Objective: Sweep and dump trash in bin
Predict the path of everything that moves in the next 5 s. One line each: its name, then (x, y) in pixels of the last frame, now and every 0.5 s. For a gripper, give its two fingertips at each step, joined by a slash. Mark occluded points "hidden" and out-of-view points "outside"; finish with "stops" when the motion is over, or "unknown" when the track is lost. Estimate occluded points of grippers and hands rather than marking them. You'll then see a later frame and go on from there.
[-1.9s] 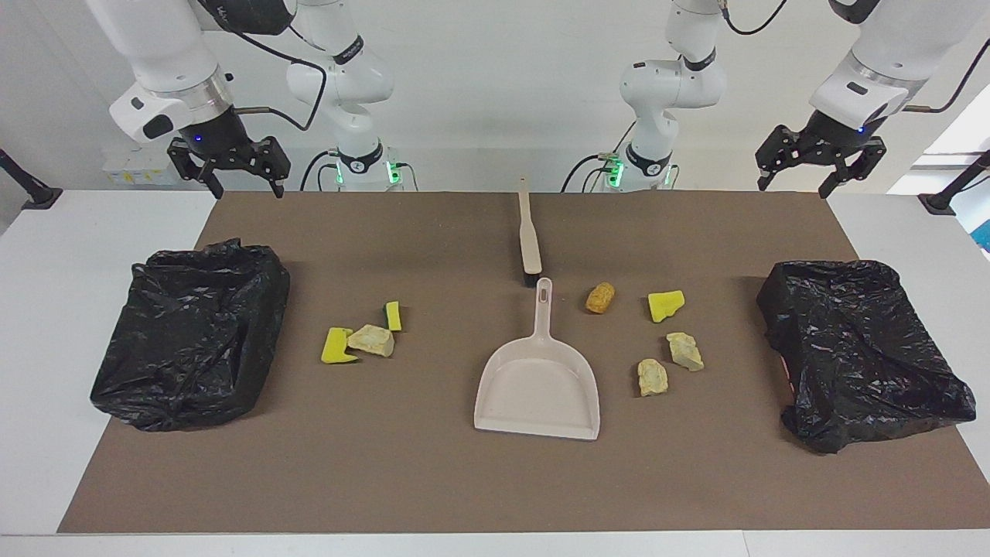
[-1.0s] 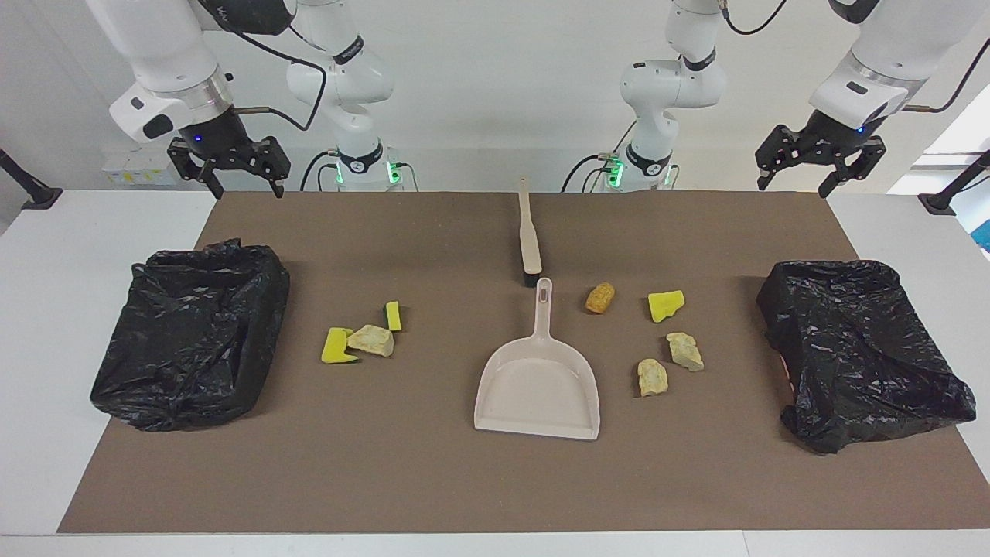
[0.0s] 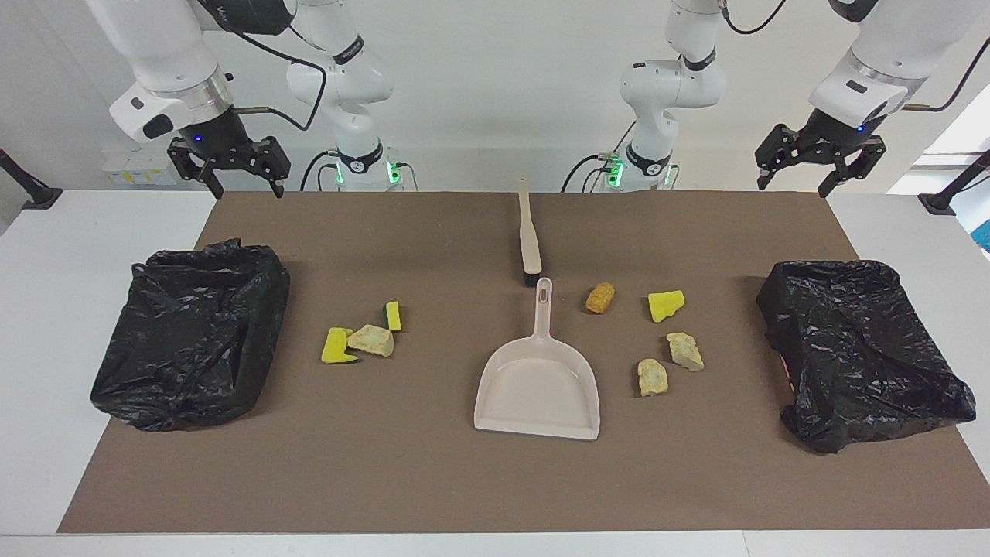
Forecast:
beige hand brush: (529, 237) (529, 237) (529, 237) (529, 237) (529, 237) (529, 237) (529, 237) (529, 237) (529, 237) (532, 239) (562, 241)
robot's left gripper: (765, 185)/(822, 192) (765, 185)/(822, 192) (764, 185)/(821, 192) (757, 185)/(814, 192) (690, 190)/(744, 199) (595, 202)/(642, 212) (537, 206)/(578, 211) (515, 205)/(551, 209) (513, 203)/(546, 208) (524, 207)/(534, 209) (539, 194)/(549, 196)
robot's right gripper: (222, 195)/(278, 195) (222, 195)/(278, 195) (223, 195)/(279, 195) (227, 189)/(282, 189) (227, 170)/(282, 169) (235, 175)/(291, 174) (271, 206)/(326, 203) (335, 243)/(386, 239) (404, 271)/(452, 272) (435, 292)/(482, 292) (435, 292)/(483, 292)

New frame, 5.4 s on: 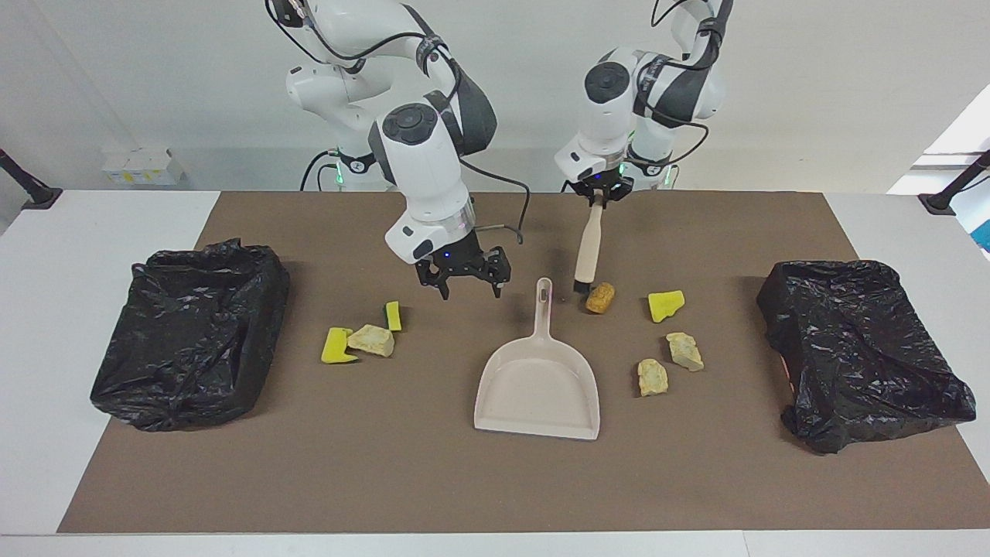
beige dustpan: (537, 374) (537, 374) (537, 374) (537, 374) (535, 374) (518, 378) (493, 370) (480, 325) (490, 319) (498, 316) (504, 318)
beige hand brush: (589, 243) (660, 272) (708, 302) (697, 311) (666, 309) (664, 315) (686, 346) (684, 362) (651, 333) (643, 311) (664, 289)
yellow sponge wedge: (665, 305) (665, 305) (665, 305) (657, 303) (644, 301) (635, 301) stops
pale angular chunk: (684, 351) (684, 351) (684, 351) (665, 345) (637, 336) (623, 332) (626, 335) (628, 336) (614, 321) (606, 315) (605, 314)
pale rounded chunk: (651, 376) (651, 376) (651, 376) (651, 376) (651, 376) (651, 376) (651, 376) (646, 371) (612, 346) (598, 338) (597, 337)
robot's left gripper: (595, 206)/(606, 208) (661, 234)/(674, 234) (700, 265)/(712, 265) (697, 274)/(709, 274) (662, 269)/(673, 272) (681, 274)/(693, 279) (711, 312)/(723, 318) (708, 323)/(719, 330) (670, 291)/(681, 297) (649, 269)/(660, 273) (665, 231)/(678, 229)
robot's right gripper: (449, 297)/(496, 296) (495, 317)/(541, 318) (525, 326)/(562, 327) (527, 320)/(555, 321) (531, 319)/(545, 320) (504, 319)/(518, 319) (441, 332)/(454, 325) (426, 290)/(433, 278) (440, 306)/(441, 294) (449, 305)/(449, 293) (453, 317)/(453, 305)

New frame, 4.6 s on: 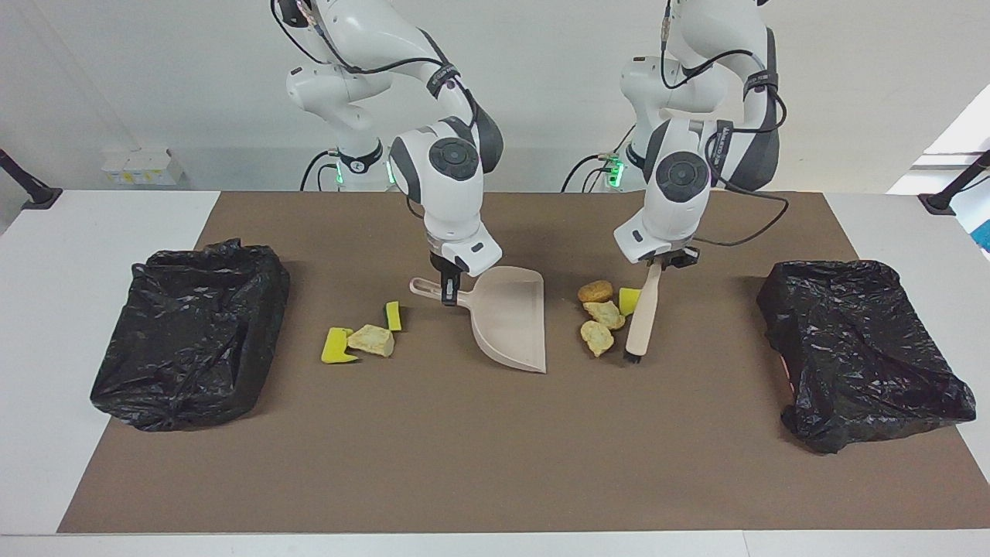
beige dustpan: (500, 316) (505, 319) (507, 320) (512, 319) (521, 319) stops
beige hand brush: (643, 308) (668, 285) (669, 269) (628, 272) (574, 274) (551, 282) (586, 299) (615, 317) (608, 320) (563, 297) (572, 276)
brown oval nugget: (596, 291) (596, 291) (596, 291) (590, 291) (546, 293) (516, 302) stops
yellow sponge wedge: (634, 300) (635, 300) (636, 300) (616, 305) (561, 313) (522, 325) (526, 329) (527, 331) (527, 330) (512, 320) (511, 320)
pale angular chunk: (605, 314) (605, 314) (605, 314) (590, 319) (567, 335) (549, 344) (560, 351) (565, 354) (553, 351) (518, 333) (523, 334)
pale rounded chunk: (597, 337) (597, 337) (597, 337) (590, 345) (588, 353) (588, 354) (588, 354) (588, 354) (569, 348) (533, 329) (541, 323)
robot's left gripper: (652, 263)/(664, 266) (663, 232)/(675, 229) (641, 238)/(651, 233) (595, 243)/(604, 239) (553, 247)/(562, 244) (526, 237)/(536, 237) (580, 256)/(591, 257) (622, 275)/(634, 277) (619, 283)/(631, 286) (570, 255)/(581, 259) (569, 236)/(581, 238)
robot's right gripper: (450, 305)/(451, 293) (453, 318)/(453, 307) (454, 319)/(454, 307) (458, 319)/(457, 308) (468, 319)/(467, 308) stops

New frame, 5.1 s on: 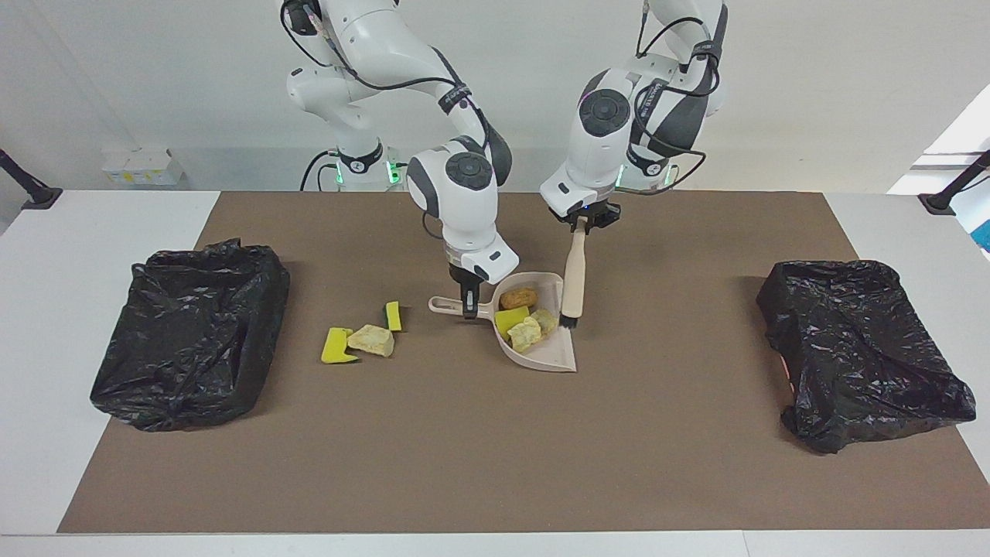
beige dustpan: (524, 319) (505, 324) (469, 306) (400, 292) (308, 270) (212, 263) (145, 275) (116, 288) (102, 293) (103, 286) (104, 280)
beige hand brush: (574, 271) (598, 253) (574, 235) (546, 219) (539, 215) stops
brown oval nugget: (518, 299) (501, 301) (466, 281) (398, 268) (310, 247) (220, 240) (162, 252) (157, 273) (188, 295) (195, 300) (195, 300)
yellow sponge wedge: (510, 320) (492, 324) (457, 307) (387, 297) (296, 276) (202, 268) (139, 277) (124, 292) (134, 304) (144, 304) (151, 299)
pale angular chunk: (524, 334) (508, 341) (485, 340) (414, 331) (320, 309) (222, 301) (158, 315) (141, 334) (141, 342) (183, 354) (192, 356)
pale rounded chunk: (543, 322) (526, 326) (494, 315) (422, 299) (330, 276) (236, 270) (176, 286) (169, 311) (201, 331) stops
robot's left gripper: (574, 231)/(586, 232) (590, 209)/(602, 209) (563, 198)/(574, 198) (535, 185)/(545, 185) (530, 183)/(540, 183) (529, 184)/(539, 184) (526, 187)/(540, 188) (516, 213)/(554, 216) (561, 256)/(606, 262) (644, 233)/(696, 241) (710, 178)/(766, 186)
robot's right gripper: (470, 318)/(470, 307) (450, 322)/(451, 311) (405, 300)/(407, 287) (330, 298)/(332, 284) (237, 277)/(240, 263) (141, 258)/(146, 245) (48, 261)/(55, 248) (38, 265)/(46, 250) (19, 261)/(25, 247) (30, 248)/(37, 233) (36, 239)/(40, 224)

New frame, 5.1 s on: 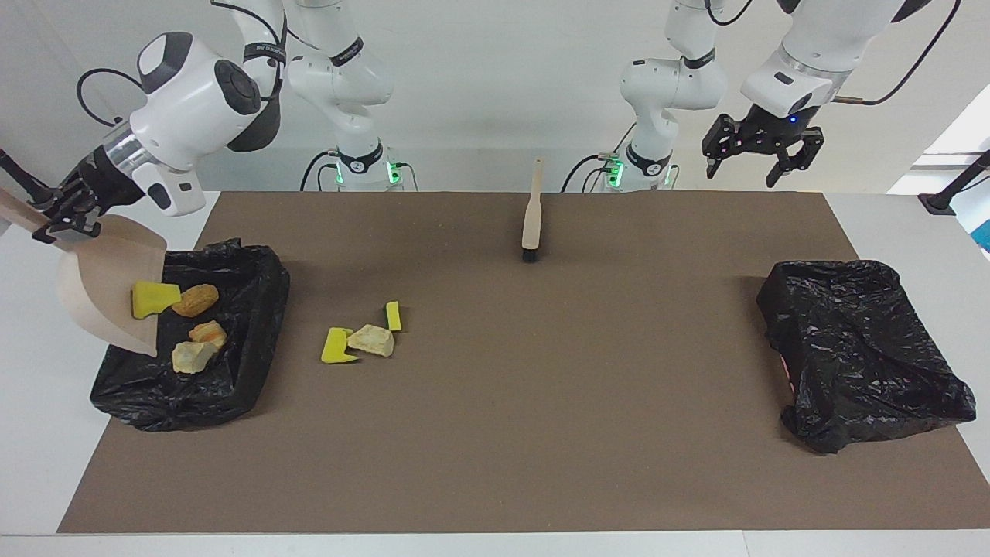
beige dustpan: (104, 278) (108, 280) (117, 276) (136, 267) (207, 261) (294, 263) (377, 280) (424, 306) (464, 326) (503, 341) (533, 362)
yellow sponge wedge: (153, 297) (158, 301) (165, 311) (170, 323) stops
robot's left gripper: (713, 175)/(769, 182) (728, 180)/(784, 186) (742, 186)/(798, 191) (746, 184)/(804, 190) (746, 183)/(804, 189) (751, 183)/(808, 188) stops
robot's right gripper: (40, 238)/(43, 223) (43, 241)/(49, 227) (31, 246)/(35, 232) (53, 234)/(57, 221) (126, 241)/(132, 228) (219, 251)/(225, 239) (309, 250)/(318, 238) (372, 254)/(385, 246) (429, 272)/(443, 267) (480, 283)/(495, 280) (518, 308)/(532, 307)

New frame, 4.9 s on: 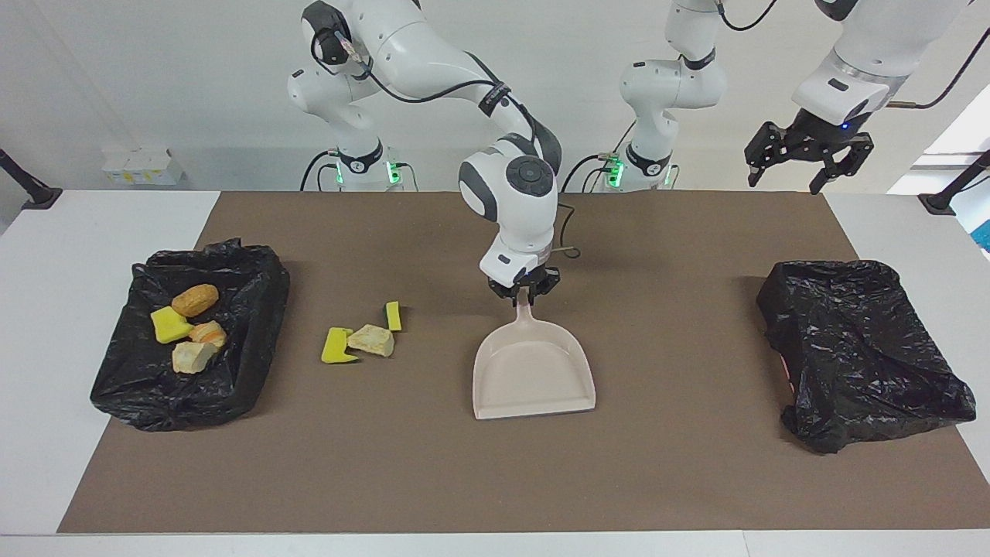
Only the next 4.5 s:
robot's left gripper: (756, 183)/(813, 189) (755, 183)/(812, 189) (747, 193)/(806, 200) (702, 234)/(760, 243) (625, 268)/(679, 275) (544, 297)/(591, 300) (523, 306)/(567, 307) (507, 308)/(549, 307) (510, 311)/(550, 310) (522, 314)/(537, 314)
robot's right gripper: (515, 304)/(529, 303) (514, 319)/(547, 314) (506, 314)/(550, 307) (483, 259)/(527, 255) (495, 206)/(535, 209) (511, 190)/(547, 196) (513, 186)/(548, 193) (516, 189)/(550, 196) (521, 188)/(549, 193) (526, 189)/(536, 190)

